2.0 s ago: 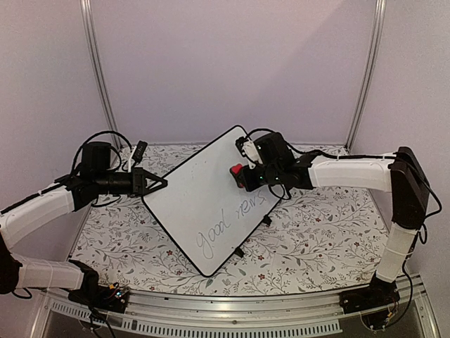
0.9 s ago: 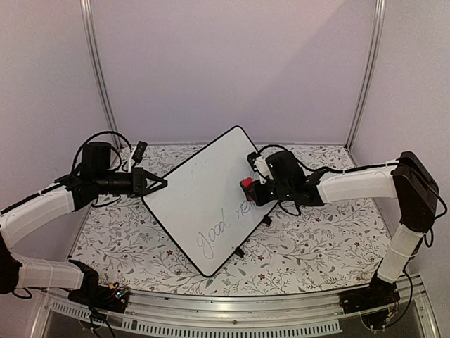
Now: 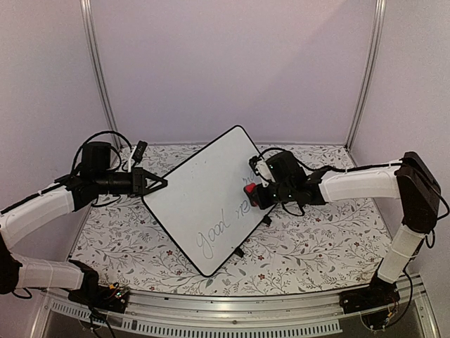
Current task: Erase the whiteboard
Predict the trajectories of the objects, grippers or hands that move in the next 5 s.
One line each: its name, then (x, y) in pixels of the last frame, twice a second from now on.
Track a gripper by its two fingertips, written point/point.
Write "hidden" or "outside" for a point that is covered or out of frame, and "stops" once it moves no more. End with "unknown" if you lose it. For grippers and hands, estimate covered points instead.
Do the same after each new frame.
red and black eraser: (252, 194) (248, 186) (248, 184) (254, 191) (258, 197) (251, 181) (253, 182) (258, 190) (262, 198) (257, 189) (254, 177)
robot's right gripper: (250, 196)/(255, 193) (241, 178)/(246, 176) (248, 186)/(253, 184) (253, 193)/(258, 191) (257, 200)/(262, 197) (249, 179)/(254, 177) (251, 183)/(256, 181) (256, 193)/(262, 191) (261, 200)/(266, 198) (257, 191)/(262, 189) (253, 174)/(258, 172)

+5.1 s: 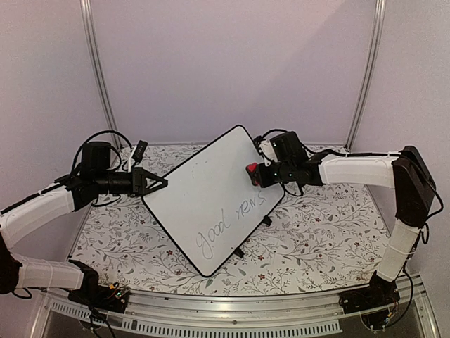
red and black eraser: (254, 175) (259, 185) (264, 195) (262, 189) (257, 177) (261, 184) (262, 184) (260, 176) (263, 184) (265, 194) (242, 205)
robot's right gripper: (253, 175)/(258, 174) (257, 188)/(262, 186) (262, 197)/(267, 195) (263, 196)/(268, 194) (254, 175)/(259, 173) (259, 186)/(264, 184) (265, 198)/(270, 196) (257, 177)/(263, 175) (260, 181)/(265, 180) (262, 196)/(267, 194) (239, 213)/(244, 209)

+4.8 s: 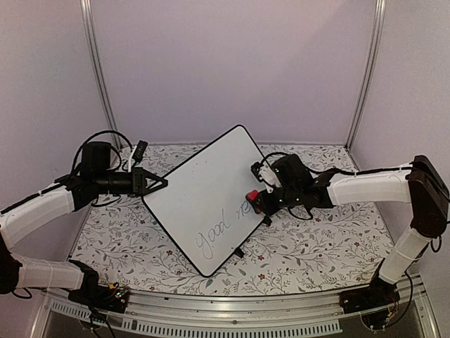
red and black eraser: (255, 201) (215, 213) (202, 231) (202, 238) (207, 248) (213, 258) (218, 268) (213, 262) (202, 243) (199, 229) (204, 235)
robot's right gripper: (253, 204)/(258, 201) (214, 217)/(219, 212) (199, 235)/(205, 230) (199, 241)/(205, 236) (205, 249)/(210, 244) (209, 261)/(214, 256) (217, 268)/(222, 263) (213, 262)/(219, 257) (200, 240)/(205, 235) (197, 230)/(202, 225) (203, 237)/(209, 233)

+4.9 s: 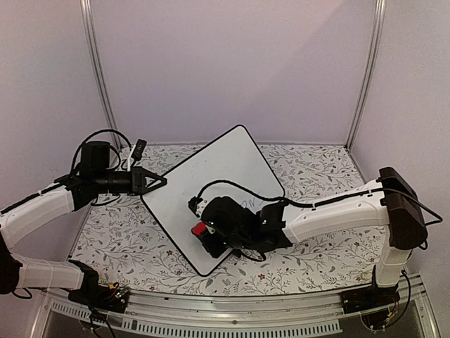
red and black eraser: (203, 234) (209, 243) (218, 251) (221, 254) (213, 235) (209, 224) (212, 229) (217, 233) (221, 236) (224, 238) (216, 226)
robot's right gripper: (202, 236)/(208, 232) (208, 244)/(213, 240) (217, 253)/(222, 249) (219, 256)/(225, 251) (212, 239)/(218, 234) (207, 226)/(213, 221) (211, 231)/(217, 227) (218, 241)/(223, 237) (226, 249)/(232, 245) (223, 240)/(228, 236) (214, 226)/(219, 222)

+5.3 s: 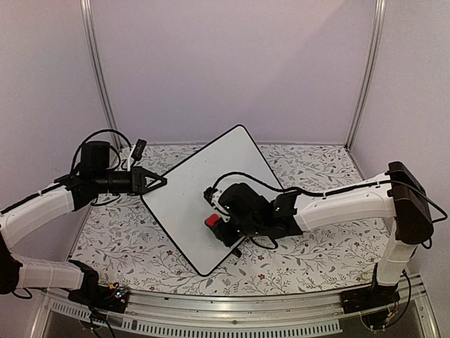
red and black eraser: (216, 226) (226, 236) (232, 241) (228, 235) (222, 225) (226, 229) (238, 239) (236, 235) (224, 212) (223, 202) (237, 218)
robot's right gripper: (215, 228)/(221, 224) (225, 238)/(230, 234) (232, 244)/(237, 240) (225, 235)/(230, 231) (220, 226)/(226, 223) (225, 230)/(230, 226) (238, 241)/(243, 238) (235, 237)/(240, 233) (223, 214)/(228, 211) (222, 203)/(227, 200) (236, 220)/(242, 217)

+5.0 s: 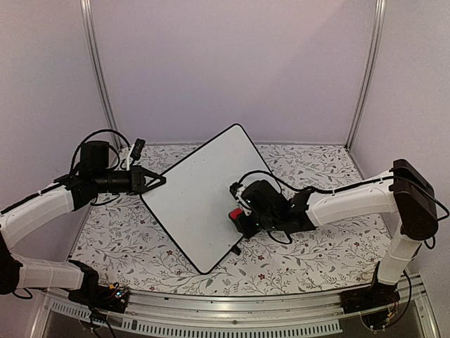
red and black eraser: (238, 219) (243, 224) (242, 219) (239, 210) (238, 205) (239, 206) (242, 212) (246, 218) (249, 221) (247, 218) (242, 209)
robot's right gripper: (237, 221)/(243, 218) (244, 228)/(250, 225) (241, 220)/(247, 217) (236, 207)/(242, 204) (236, 206)/(241, 203) (236, 208)/(242, 206) (240, 213)/(245, 211) (244, 220)/(250, 218) (248, 224)/(253, 222) (245, 220)/(251, 217) (241, 211)/(247, 208)

